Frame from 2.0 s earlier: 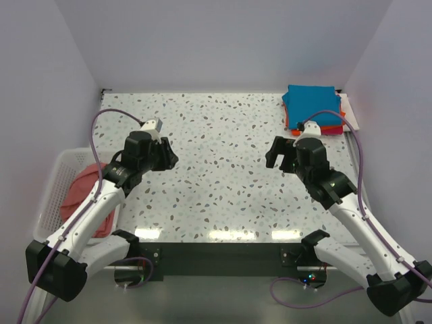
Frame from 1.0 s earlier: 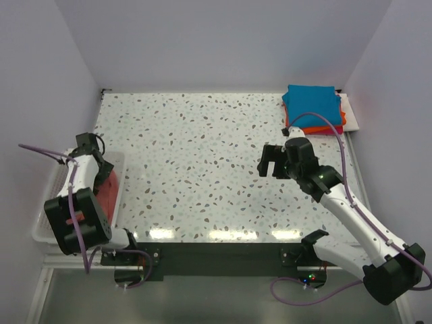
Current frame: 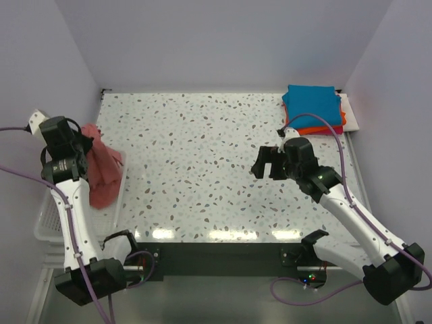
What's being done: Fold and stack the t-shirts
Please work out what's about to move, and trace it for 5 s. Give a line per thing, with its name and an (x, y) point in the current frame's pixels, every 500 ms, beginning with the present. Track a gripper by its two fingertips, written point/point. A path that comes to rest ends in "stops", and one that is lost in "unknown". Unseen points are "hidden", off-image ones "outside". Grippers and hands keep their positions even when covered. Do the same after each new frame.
salmon pink t-shirt: (101, 167) (140, 72) (206, 139) (218, 168) (225, 167) (225, 167) (215, 162) (206, 161) (217, 161) (229, 161) (229, 161)
robot's left gripper: (85, 138)/(85, 138) (120, 57)/(120, 57) (210, 128)/(223, 128) (186, 158)/(192, 156) (185, 172)/(193, 171) (187, 172)/(192, 171) (172, 161)/(172, 161) (156, 141)/(156, 141) (140, 116)/(140, 116) (156, 118)/(170, 112) (142, 167)/(154, 160)
robot's right gripper: (252, 169)/(274, 168) (251, 164)/(272, 162) (255, 160)/(277, 160) (232, 178)/(252, 174) (205, 189)/(221, 180) (204, 185)/(214, 179) (251, 146)/(251, 146) (290, 130)/(290, 130) (327, 97)/(327, 97) (288, 109)/(307, 116) (279, 173)/(296, 180)

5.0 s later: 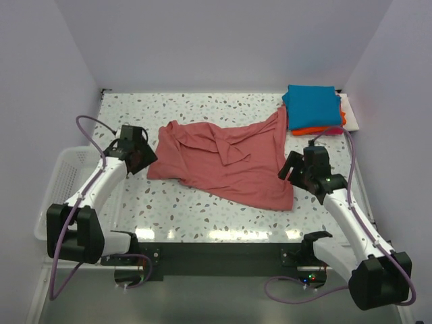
salmon pink t-shirt: (229, 161) (229, 161) (229, 160) (229, 159) (215, 146) (208, 153) (217, 147) (214, 72) (213, 128) (213, 155) (213, 157)
robot's left gripper: (142, 167)/(154, 160) (145, 178)/(156, 171) (150, 176)/(154, 173) (152, 168)/(152, 168) (136, 129)/(136, 129) (92, 84)/(92, 84) (144, 61)/(144, 61) (121, 19)/(121, 19) (152, 152)/(152, 152) (148, 171)/(155, 166) (148, 179)/(154, 175)
robot's right gripper: (279, 173)/(296, 180) (280, 187)/(295, 195) (280, 204)/(294, 211) (282, 200)/(282, 200) (296, 152)/(296, 152) (321, 113)/(321, 113) (278, 68)/(278, 68) (311, 34)/(311, 34) (282, 160)/(282, 160) (282, 169)/(292, 175) (283, 187)/(292, 193)

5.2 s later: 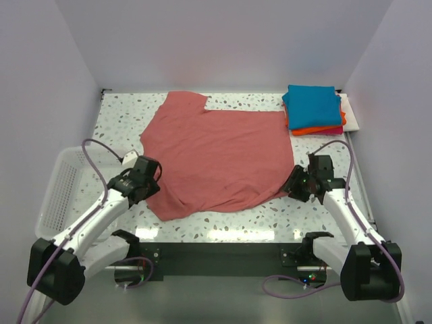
salmon pink t-shirt: (213, 157) (213, 157) (213, 156) (213, 156) (213, 156) (213, 156) (213, 156) (213, 152) (213, 145) stops
robot's left gripper: (147, 191)/(153, 188) (143, 206)/(152, 201) (153, 199)/(153, 199) (155, 189)/(155, 189) (154, 190)/(154, 190) (153, 190)/(153, 190) (149, 196)/(149, 196) (151, 172)/(151, 172) (143, 151)/(143, 151) (152, 134)/(152, 134) (148, 133)/(162, 122)
robot's right gripper: (280, 190)/(288, 194) (279, 190)/(287, 195) (279, 189)/(287, 194) (279, 189)/(285, 192) (277, 187)/(282, 191) (282, 189)/(282, 189) (288, 201)/(288, 201) (284, 183)/(284, 183) (282, 166)/(282, 166) (287, 161)/(287, 161) (282, 148)/(292, 157)

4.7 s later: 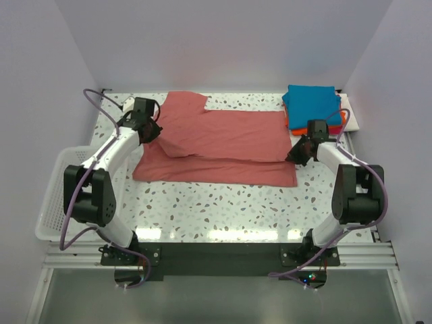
salmon pink t-shirt: (213, 143) (213, 143) (213, 143) (213, 143) (213, 143) (219, 143) (221, 158) (220, 167) stops
robot's left gripper: (155, 134)/(155, 134) (144, 139)/(159, 127) (140, 173)/(150, 164) (139, 182)/(151, 173) (146, 177)/(146, 177) (146, 165)/(146, 165) (148, 188)/(148, 188) (149, 187)/(157, 182) (155, 166)/(168, 161) (127, 131)/(146, 122) (123, 129)/(143, 119)
robot's right gripper: (287, 159)/(287, 159) (284, 149)/(296, 159) (285, 181)/(295, 189) (284, 179)/(292, 185) (287, 180)/(287, 181) (297, 172)/(297, 172) (304, 187)/(305, 187) (296, 184)/(306, 191) (236, 169)/(246, 168) (185, 169)/(191, 165) (175, 182)/(180, 177)

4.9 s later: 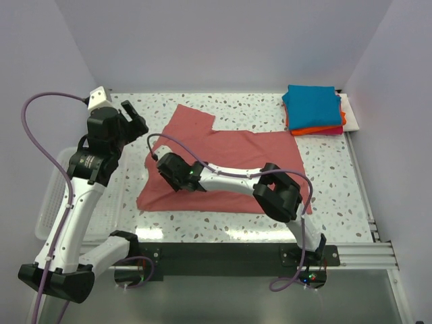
robot's left gripper: (123, 129)/(143, 119) (124, 129)/(144, 120) (124, 131)/(145, 122) (127, 133)/(147, 125) (132, 139)/(152, 131) (147, 134)/(165, 126) (164, 104)/(180, 101) (174, 108)/(184, 106) (183, 107)/(183, 107) (183, 98)/(183, 98) (183, 99)/(183, 99)
robot's right gripper: (175, 182)/(180, 177) (178, 181)/(182, 177) (181, 176)/(181, 176) (186, 167)/(186, 167) (191, 161)/(194, 159) (212, 147)/(233, 140) (249, 132)/(266, 133) (269, 126)/(285, 131) (278, 129)/(293, 134) (279, 131)/(292, 134) (283, 132)/(292, 135)

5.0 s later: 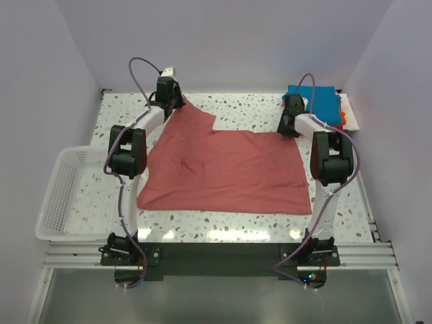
salmon pink t-shirt: (220, 167) (220, 166) (221, 164) (222, 171) (223, 178) stops
folded blue t-shirt: (313, 107) (313, 107) (313, 107) (310, 120) (307, 129) (305, 132) stops
robot's left gripper: (182, 99)/(182, 99) (179, 96)/(179, 96) (173, 94)/(173, 94) (165, 116)/(165, 116) (162, 138)/(162, 138) (162, 148)/(162, 148) (163, 174)/(163, 174) (162, 184)/(163, 184) (165, 189)/(171, 186) (167, 187)/(173, 184) (168, 185)/(174, 183)
robot's right gripper: (283, 132)/(292, 135) (289, 134)/(289, 134) (294, 130)/(294, 130) (301, 145)/(301, 145) (299, 160)/(299, 160) (294, 164)/(299, 166) (293, 148)/(309, 157) (307, 122)/(322, 132) (310, 113)/(327, 121) (309, 112)/(326, 116) (315, 115)/(316, 115)

